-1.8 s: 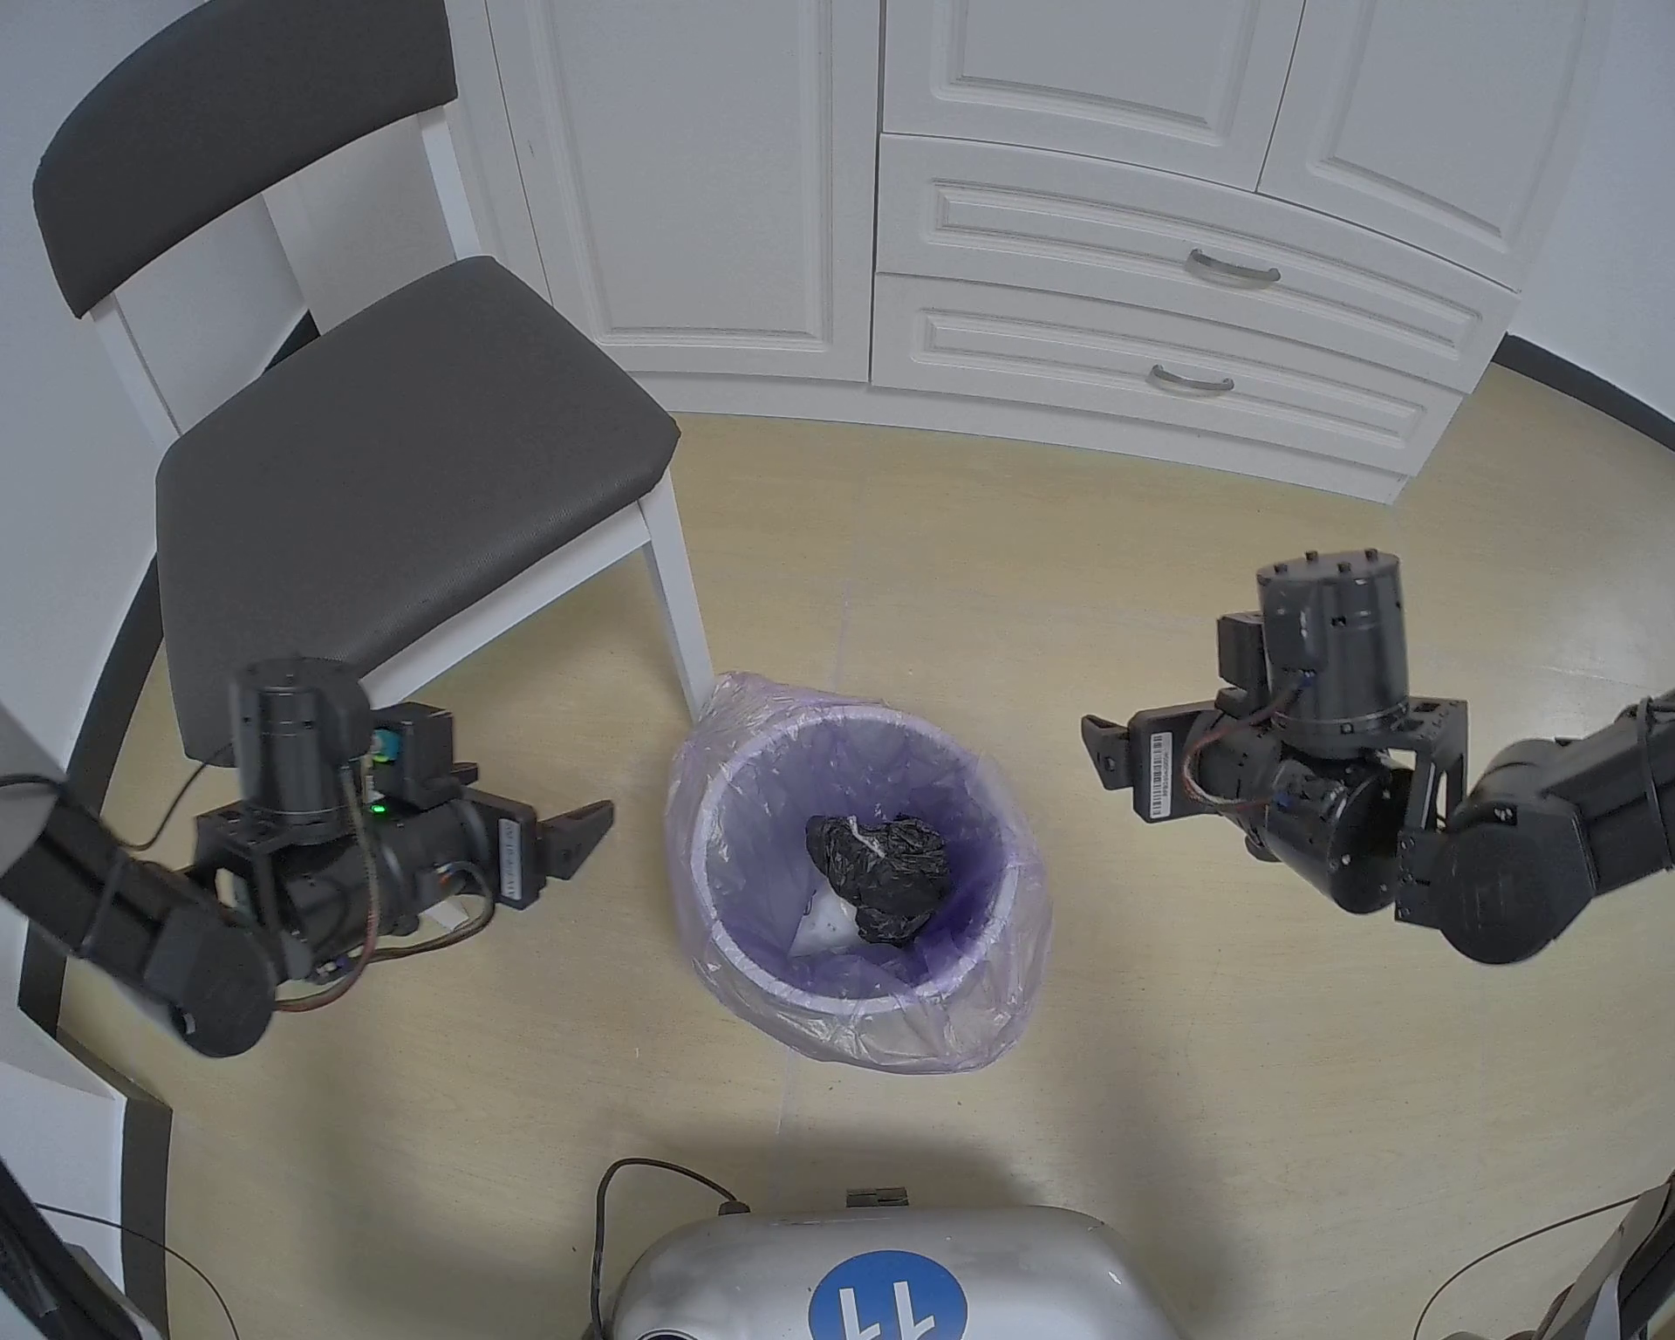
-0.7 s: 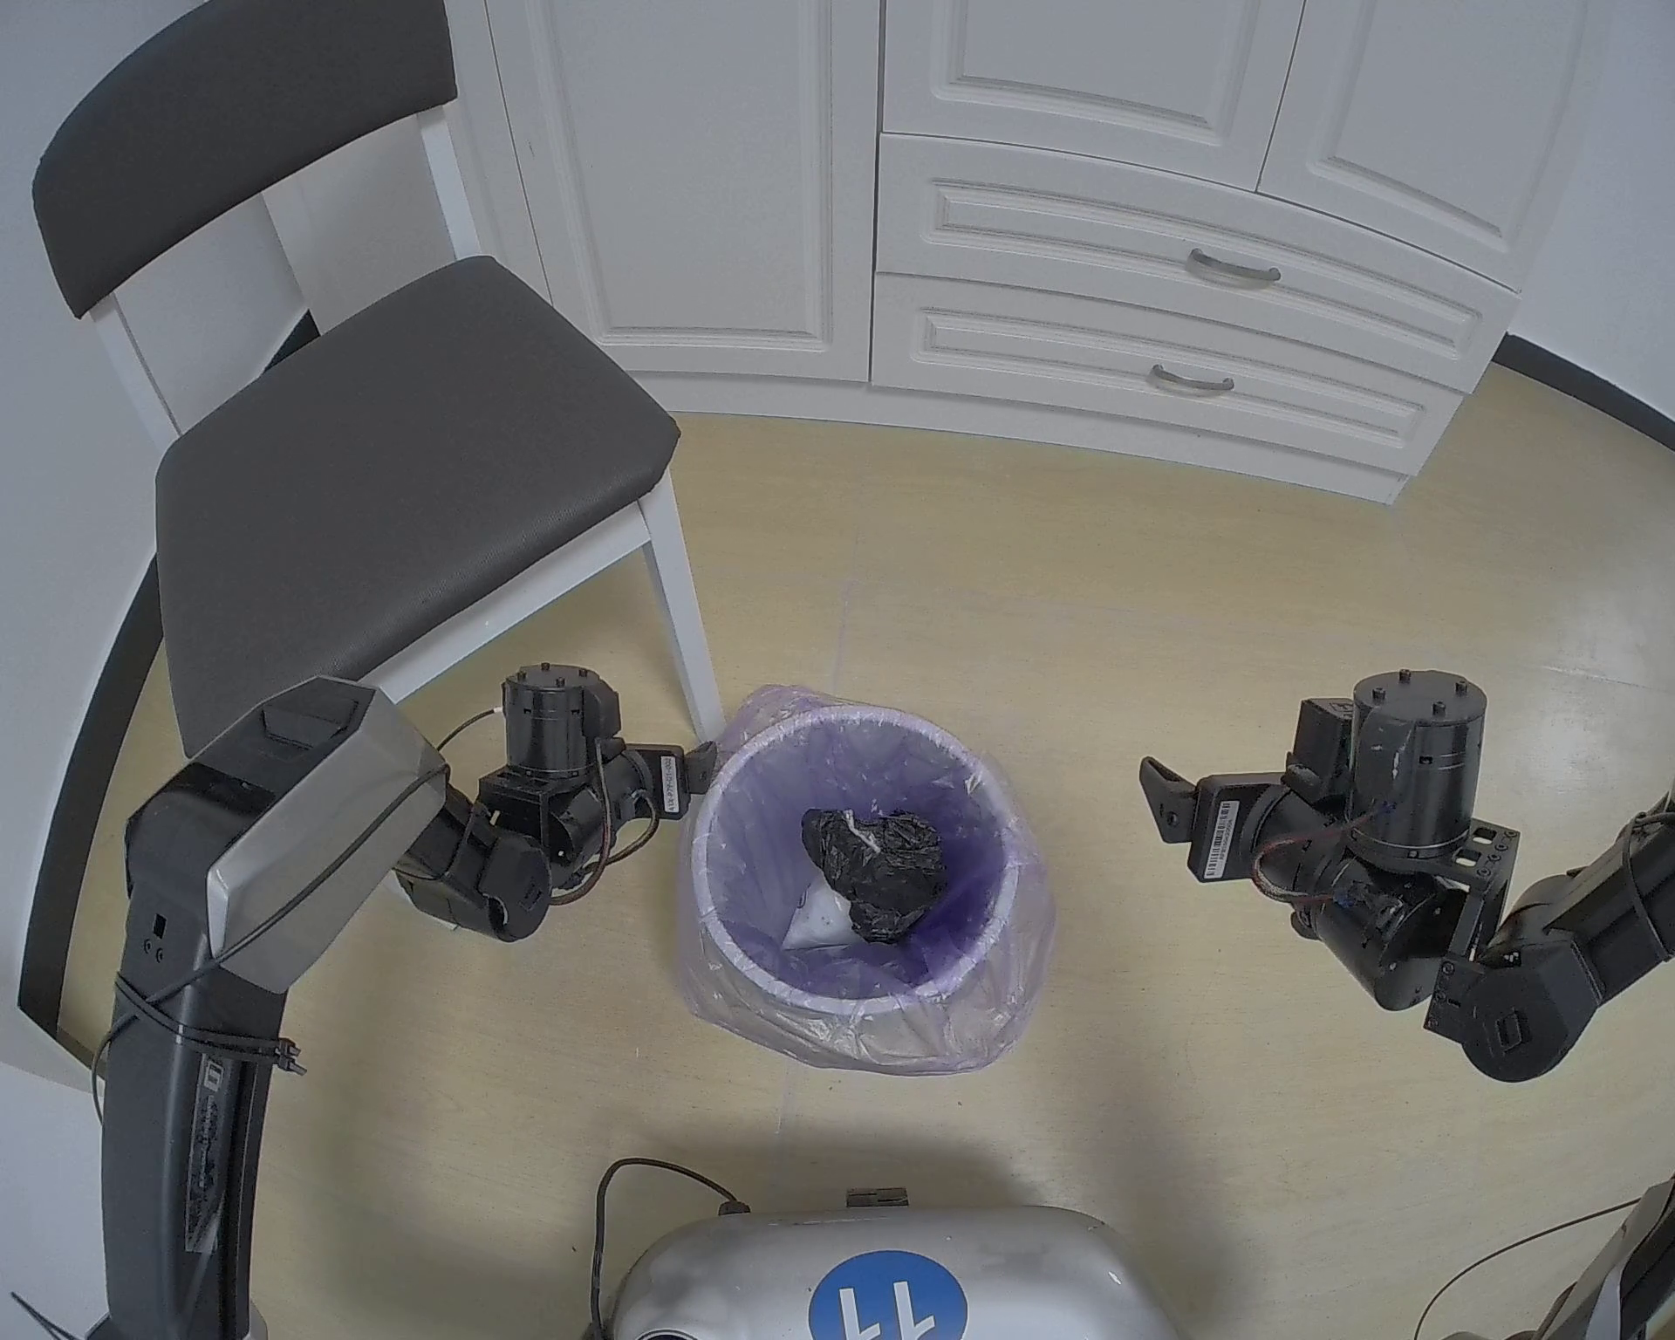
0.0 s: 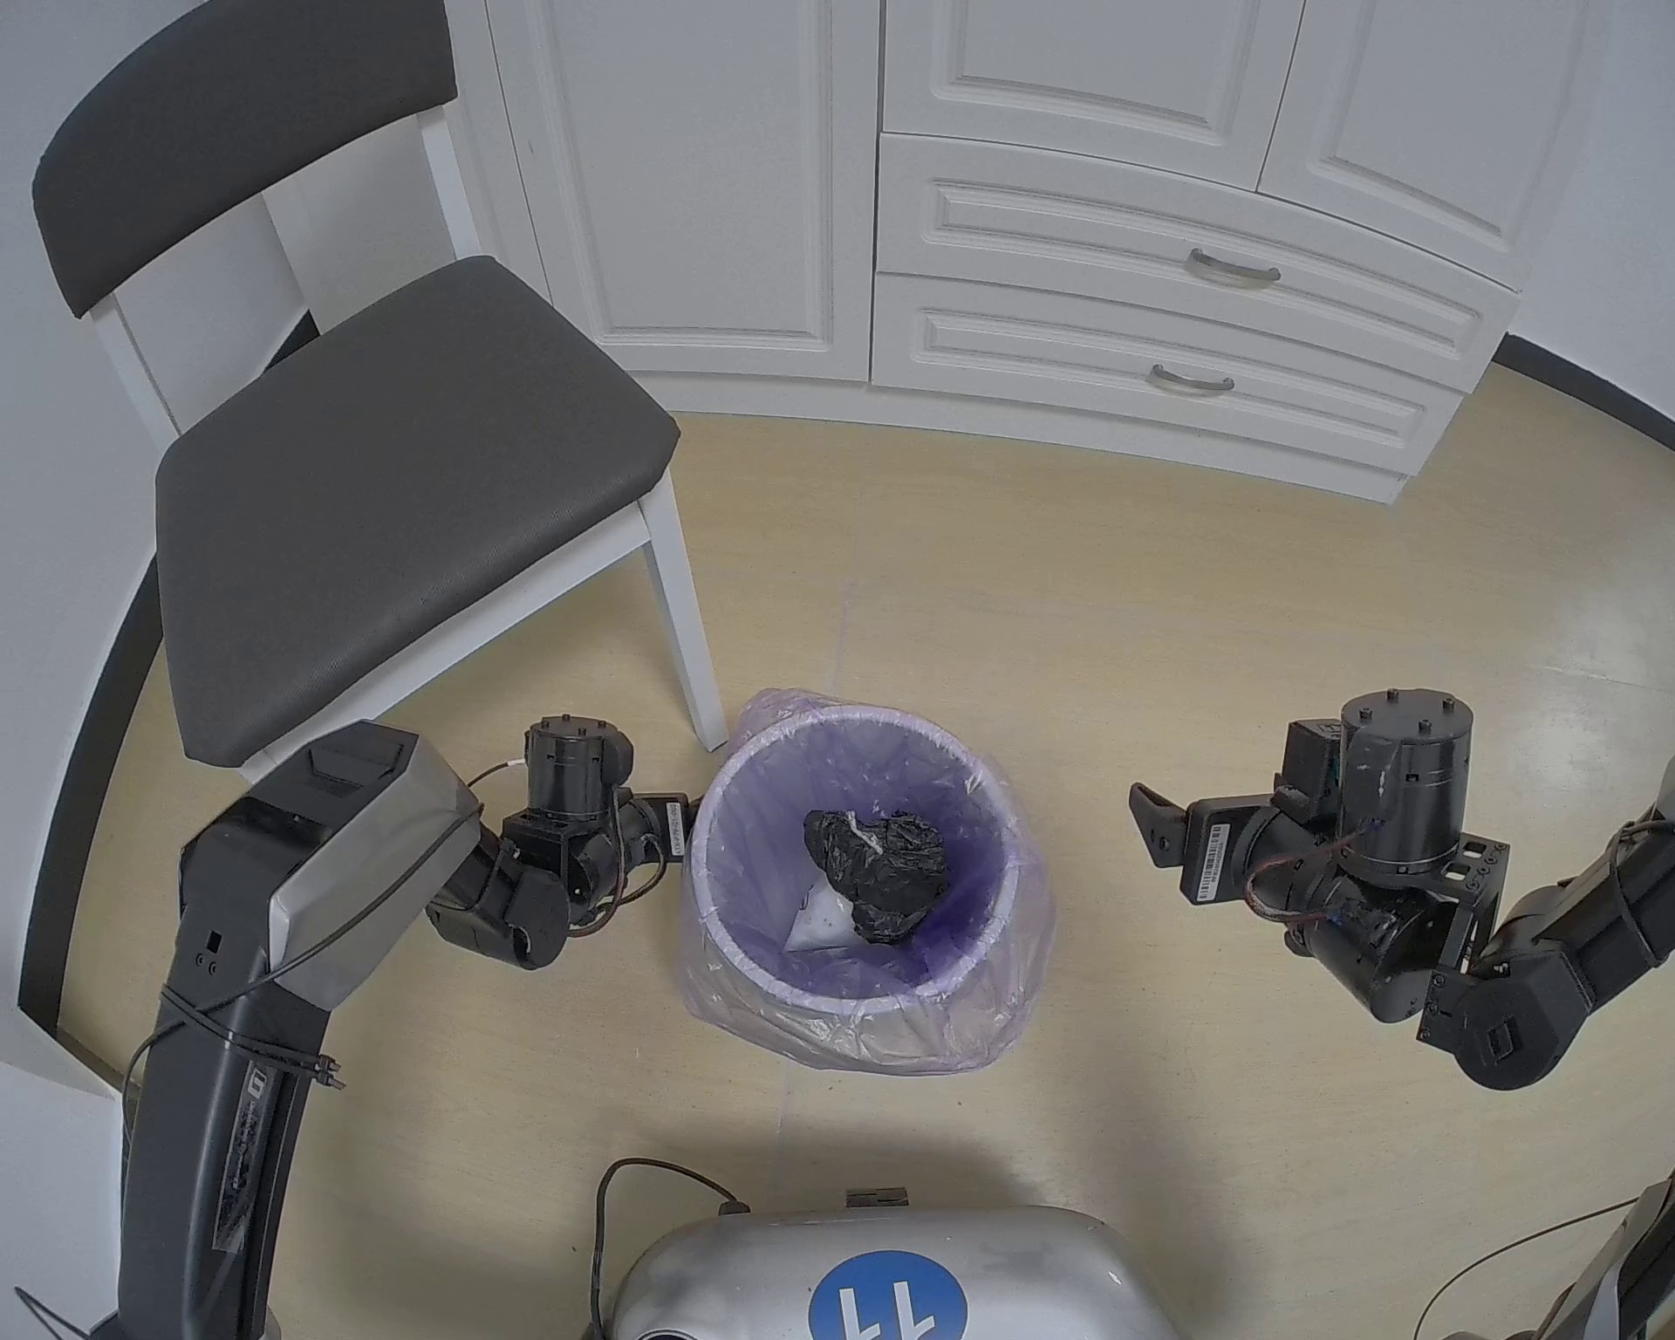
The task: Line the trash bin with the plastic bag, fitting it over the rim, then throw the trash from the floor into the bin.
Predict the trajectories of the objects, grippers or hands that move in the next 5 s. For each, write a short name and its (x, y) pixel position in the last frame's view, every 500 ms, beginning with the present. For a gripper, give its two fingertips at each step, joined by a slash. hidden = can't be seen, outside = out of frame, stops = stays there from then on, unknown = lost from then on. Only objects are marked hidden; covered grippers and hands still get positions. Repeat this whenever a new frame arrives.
robot's left gripper: (605, 802)/(707, 799) (546, 833)/(646, 828) (518, 801)/(625, 793) (587, 756)/(688, 737) (618, 800)/(713, 779) (621, 829)/(715, 820) (574, 844)/(670, 840) (502, 887)/(601, 900) (569, 904)/(672, 938) (603, 879)/(703, 907) (595, 872)/(693, 894)
robot's right gripper: (1144, 793)/(1278, 783) (1149, 794)/(1285, 781) (1175, 786)/(1311, 769) (1178, 779)/(1307, 765) (1171, 795)/(1298, 781) (1165, 805)/(1291, 789) (1166, 806)/(1293, 790) (1173, 799)/(1301, 781) stops

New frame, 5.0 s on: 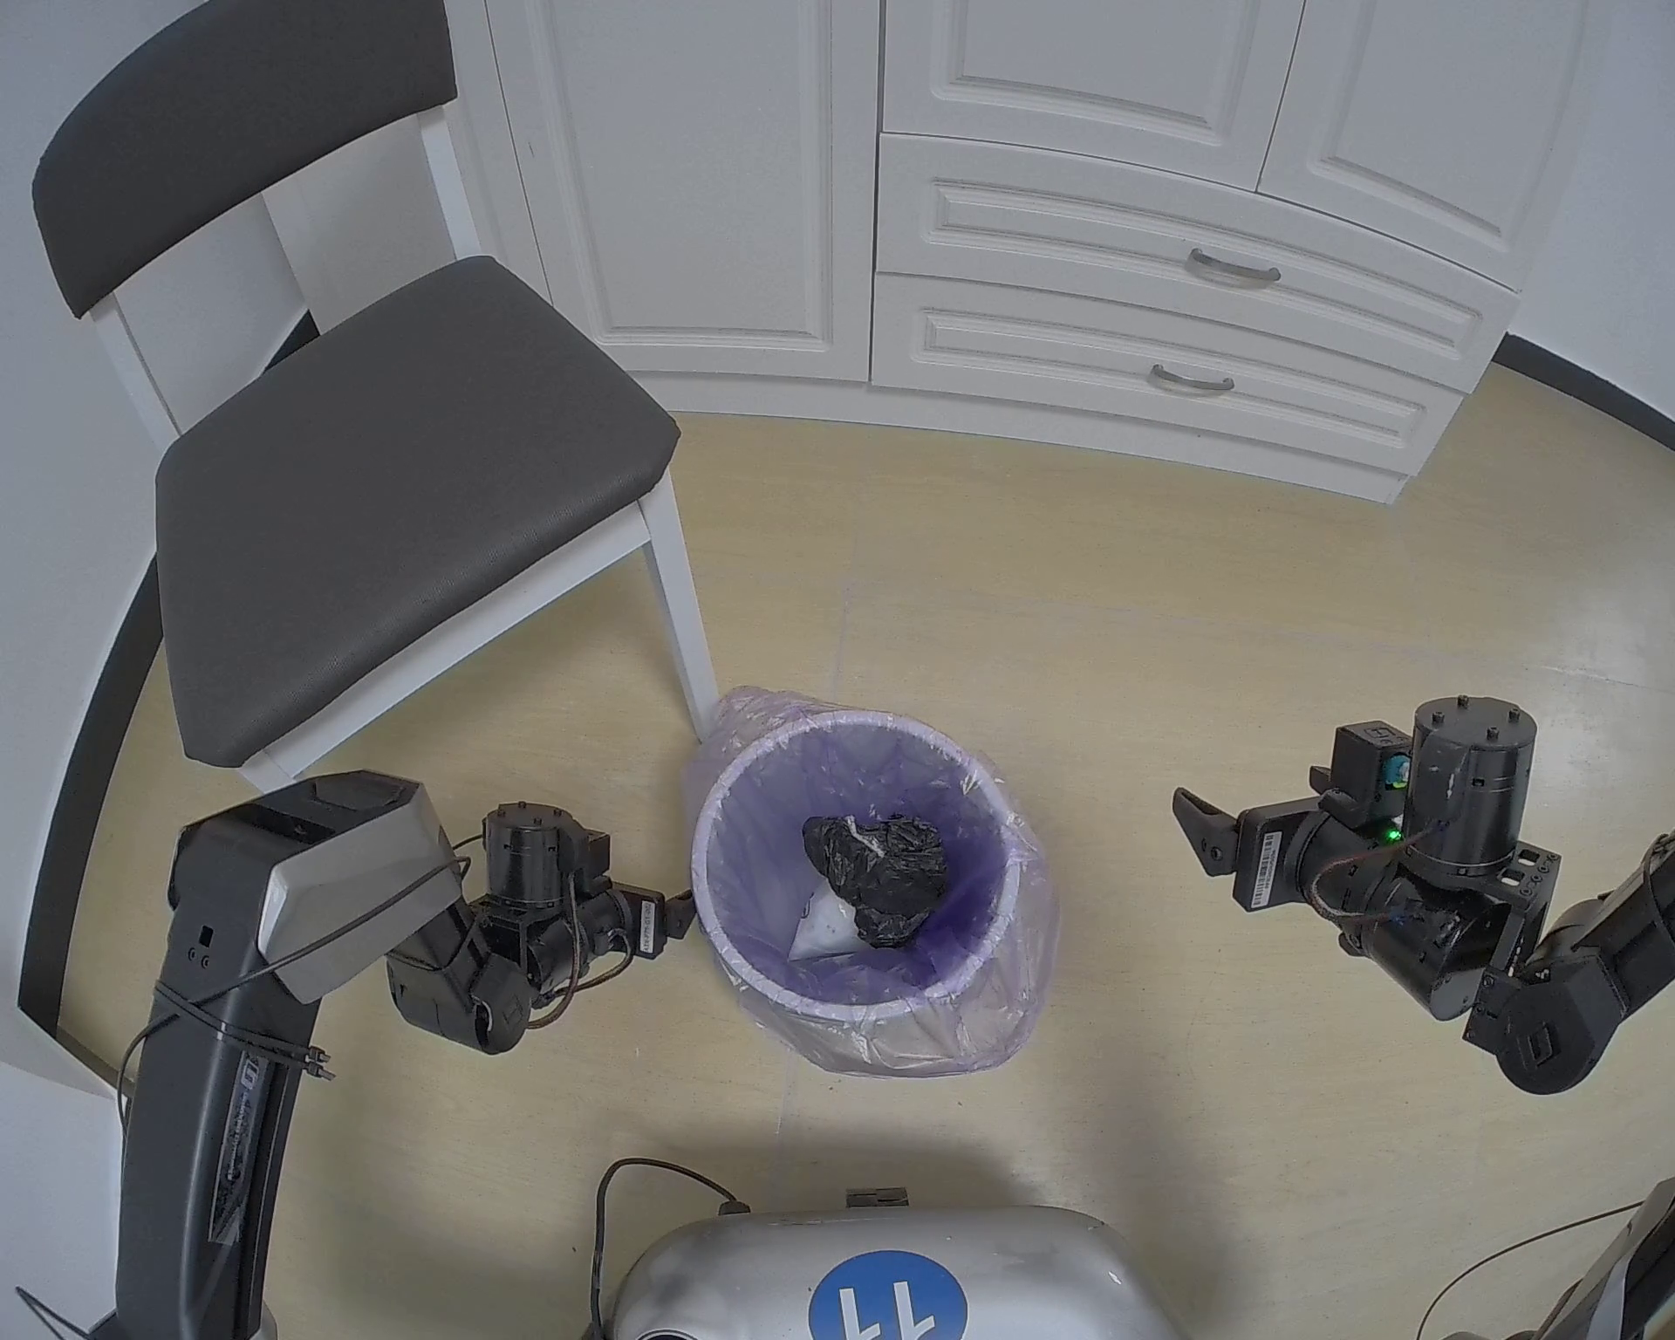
robot's left gripper: (595, 872)/(693, 894) (519, 856)/(616, 872) (545, 789)/(643, 798) (603, 786)/(696, 771) (630, 832)/(722, 819) (629, 855)/(722, 849) (564, 835)/(663, 837) (514, 871)/(625, 895) (487, 874)/(618, 916) (420, 824)/(574, 877) (264, 781)/(424, 828)
robot's right gripper: (1186, 798)/(1314, 777) (1185, 797)/(1314, 776) (1184, 798)/(1312, 777) (1178, 808)/(1305, 786) (1169, 809)/(1296, 788) (1165, 817)/(1292, 795) (1170, 810)/(1297, 788) (1192, 800)/(1320, 772) (1257, 816)/(1384, 779) (1319, 780)/(1445, 748) (1384, 730)/(1518, 708)

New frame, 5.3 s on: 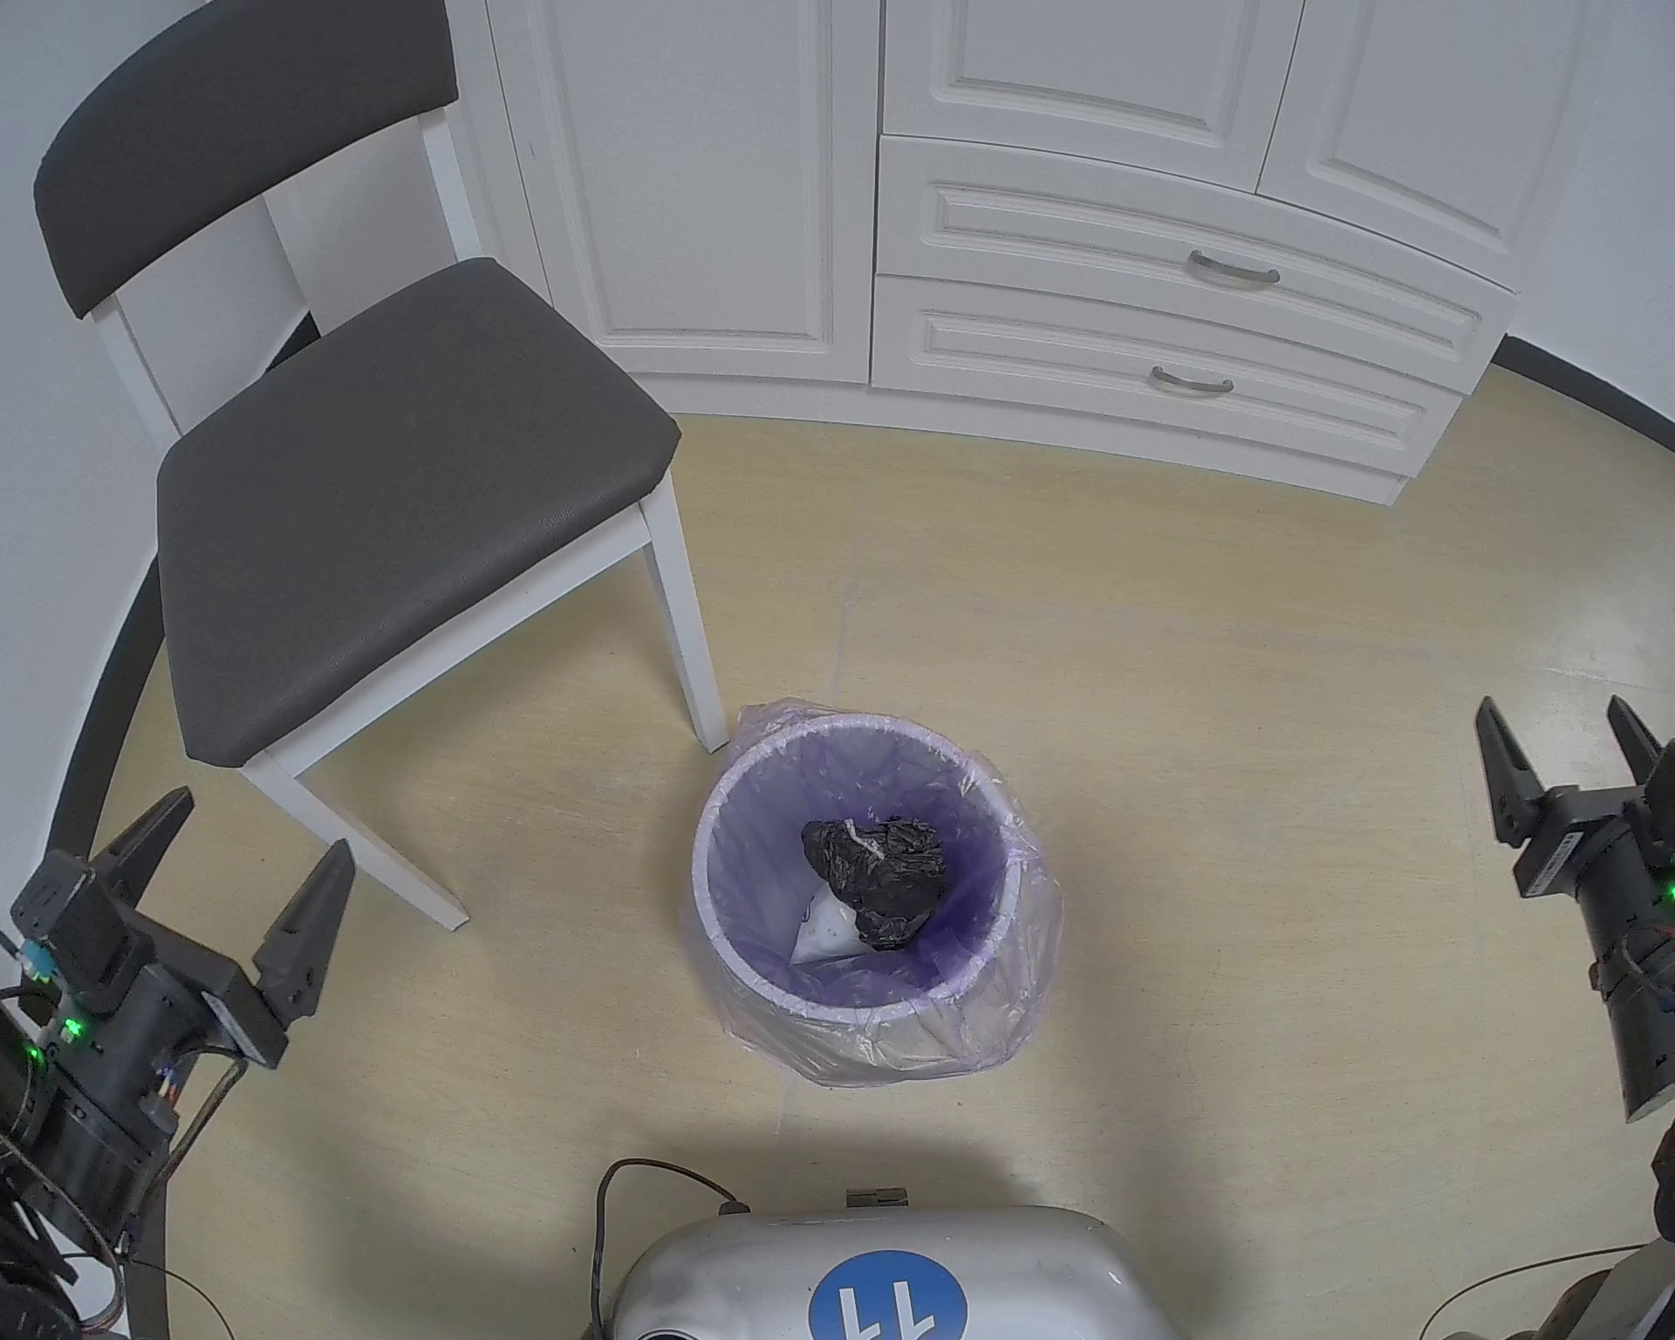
robot's left gripper: (186, 799)/(337, 847) (34, 824)/(160, 849) outside outside outside/(4, 1128) outside/(103, 1151) (44, 1108)/(163, 1164) (73, 1125)/(183, 1176) stops
robot's right gripper: (1493, 706)/(1615, 706) (1656, 659)/outside outside outside (1626, 1073)/outside (1573, 1127)/(1668, 1056) (1555, 1147)/(1652, 1064) (1559, 1141)/(1651, 1078) stops

